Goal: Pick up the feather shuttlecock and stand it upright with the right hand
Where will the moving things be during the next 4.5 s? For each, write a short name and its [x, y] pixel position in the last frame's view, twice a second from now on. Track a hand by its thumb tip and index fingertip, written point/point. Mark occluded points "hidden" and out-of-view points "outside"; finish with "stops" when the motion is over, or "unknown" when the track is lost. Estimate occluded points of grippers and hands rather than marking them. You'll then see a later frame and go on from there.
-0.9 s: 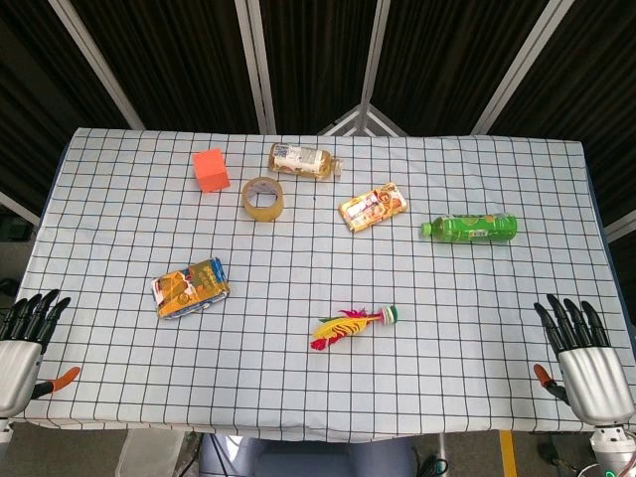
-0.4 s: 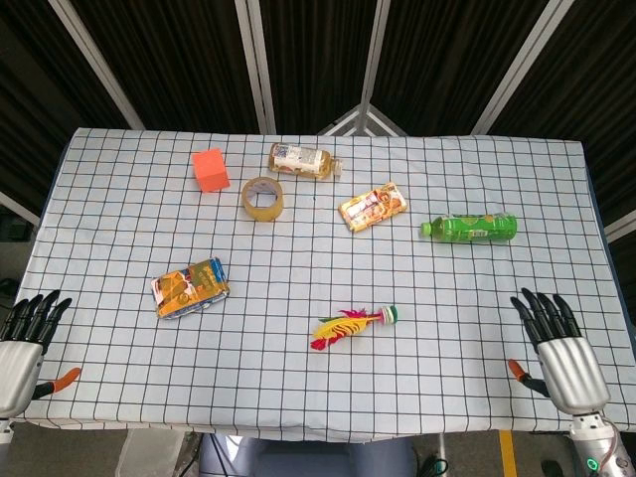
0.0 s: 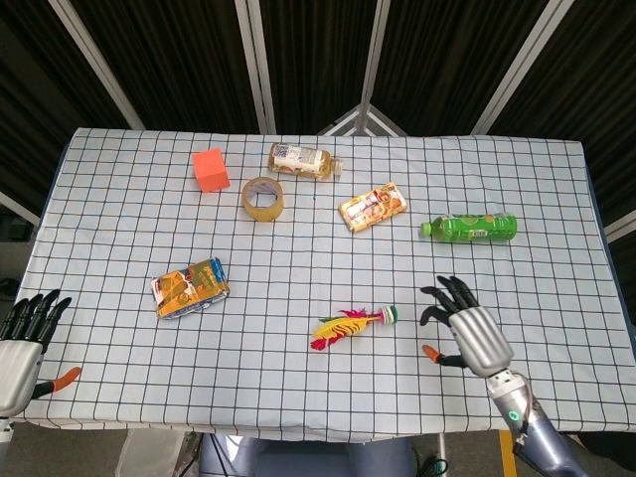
colorful feather shuttlecock: [352, 325] [352, 325] [352, 325] [349, 327] [352, 311] [388, 283] [408, 279] [417, 290] [435, 295] [440, 296]
right robot hand: [423, 347]/[421, 324] [351, 351]/[351, 338] [337, 342]/[337, 331] [327, 338]/[326, 330] [342, 316]/[340, 308] [391, 285]/[391, 277] [424, 274]/[427, 265] [438, 280]/[440, 271] [445, 294]/[453, 249] [502, 323]/[508, 267]

